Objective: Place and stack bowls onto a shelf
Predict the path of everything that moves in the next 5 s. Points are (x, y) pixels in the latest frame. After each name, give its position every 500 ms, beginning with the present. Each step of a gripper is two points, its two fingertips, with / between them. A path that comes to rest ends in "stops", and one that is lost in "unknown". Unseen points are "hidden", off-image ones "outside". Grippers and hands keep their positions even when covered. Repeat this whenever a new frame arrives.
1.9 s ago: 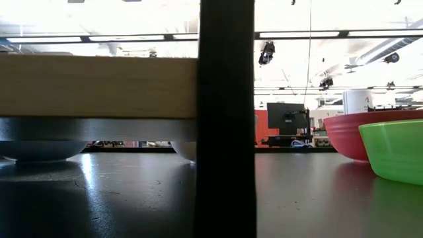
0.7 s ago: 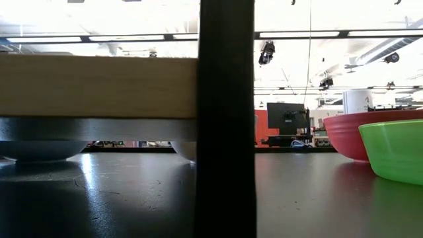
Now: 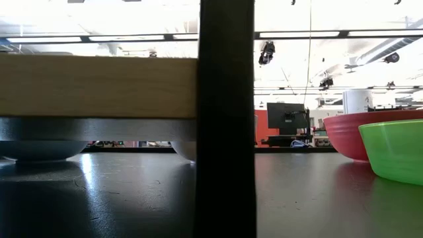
green plastic bowl: (418, 151) (418, 151) (418, 151) (418, 149) (418, 148) (413, 150) (408, 151) (387, 60) (374, 5) hidden hidden
right gripper: outside outside (410, 90)/(419, 87) (405, 116)/(415, 113) (406, 123)/(414, 119) (412, 130)/(418, 127) (419, 138)/(422, 136) outside outside outside outside

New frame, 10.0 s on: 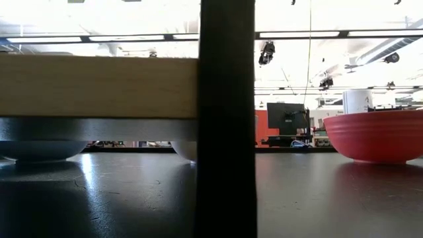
left gripper: outside outside outside outside outside outside outside outside outside (41, 89)/(53, 93) (45, 121)/(53, 119)

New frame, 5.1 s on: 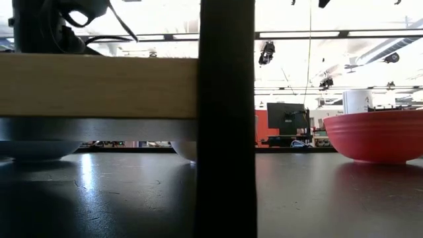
blue-gray bowl: (33, 137) (28, 134) hidden (67, 37) (55, 30) (45, 24) stops
white bowl: (209, 139) (209, 139) (209, 139) (209, 139) (209, 139) (209, 139) (209, 139) (209, 139) (225, 121) (240, 102) (250, 91)
left gripper: (46, 129)/(53, 126) (49, 124)/(54, 122) (91, 63)/(97, 61) (81, 3)/(86, 3) outside outside outside outside outside outside outside
right gripper: (319, 7)/(323, 8) (319, 8)/(322, 9) (318, 9)/(322, 9) (317, 11)/(321, 11) (312, 21)/(316, 22) (303, 37)/(308, 38) (272, 74)/(282, 78) (242, 111)/(257, 117) (249, 100)/(260, 106) (255, 90)/(263, 96) (259, 83)/(264, 89)

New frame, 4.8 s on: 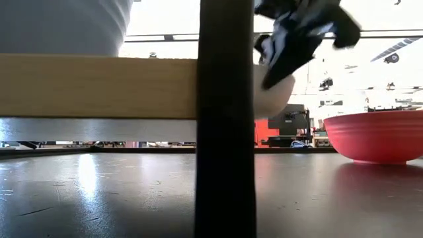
right gripper: (259, 83)/(264, 89) outside outside outside outside outside outside outside (387, 45)/(405, 44) (381, 82)/(413, 80) (389, 116)/(415, 115)

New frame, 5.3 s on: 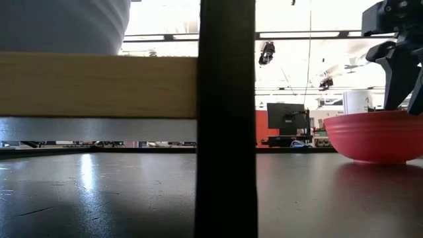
red bowl: (381, 136) (381, 136) (381, 136) (383, 119) (379, 84) hidden hidden hidden hidden hidden hidden
right gripper: (387, 116)/(412, 115) (385, 115)/(410, 114) (387, 126)/(408, 126) (402, 105)/(415, 107) (416, 61)/(422, 63) outside outside outside outside outside outside

